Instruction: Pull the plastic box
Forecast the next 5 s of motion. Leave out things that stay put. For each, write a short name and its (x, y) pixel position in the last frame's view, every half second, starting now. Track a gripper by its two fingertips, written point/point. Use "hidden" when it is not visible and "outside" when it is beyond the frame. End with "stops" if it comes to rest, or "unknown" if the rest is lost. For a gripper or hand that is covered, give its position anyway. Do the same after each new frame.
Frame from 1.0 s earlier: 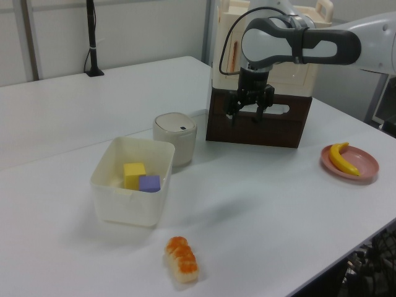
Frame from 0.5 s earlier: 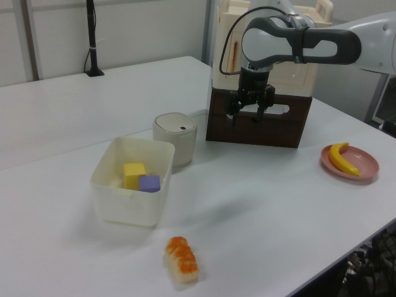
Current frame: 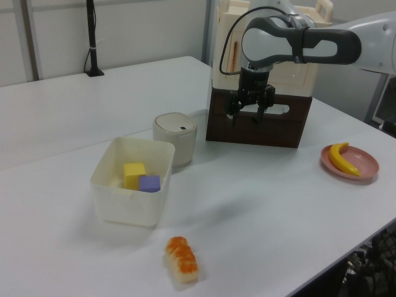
translucent plastic box: (132, 181) (132, 181) (132, 181) (132, 181) (132, 181) (132, 181) (129, 182) (131, 183) (141, 182) (157, 183) (165, 185)
yellow cube: (134, 176) (134, 176) (134, 176) (134, 176) (134, 176) (133, 176) (129, 176) (123, 178) (135, 178) (151, 180) (159, 182)
purple cube: (149, 187) (149, 187) (149, 187) (149, 187) (149, 187) (149, 187) (146, 187) (146, 188) (156, 187) (172, 187) (180, 190)
gripper: (259, 120)/(233, 125) (260, 122)/(234, 127) (258, 127)/(231, 131) (248, 131)/(218, 128) (211, 144)/(181, 139) (186, 161)/(157, 154) (171, 175)/(157, 173) (165, 175)/(164, 175) (178, 174)/(177, 173) (195, 171)/(194, 171) (203, 175)/(200, 175)

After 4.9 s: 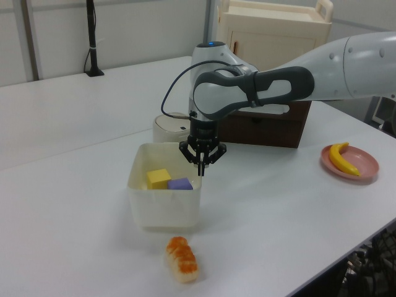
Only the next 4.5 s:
translucent plastic box: (165, 184) (167, 187) (167, 187) (167, 187) (173, 186) (177, 186) stops
yellow cube: (159, 182) (156, 183) (156, 183) (156, 183) (163, 182) (167, 181) stops
purple cube: (180, 189) (178, 192) (178, 192) (178, 192) (184, 192) (188, 191) stops
gripper: (202, 174)/(200, 174) (214, 172)/(194, 171) (220, 168)/(190, 169) (228, 165)/(199, 166) (237, 164)/(207, 166) (240, 164)/(210, 166) (234, 166)/(205, 169) (232, 156)/(202, 158) (244, 136)/(217, 140) (265, 119)/(239, 123)

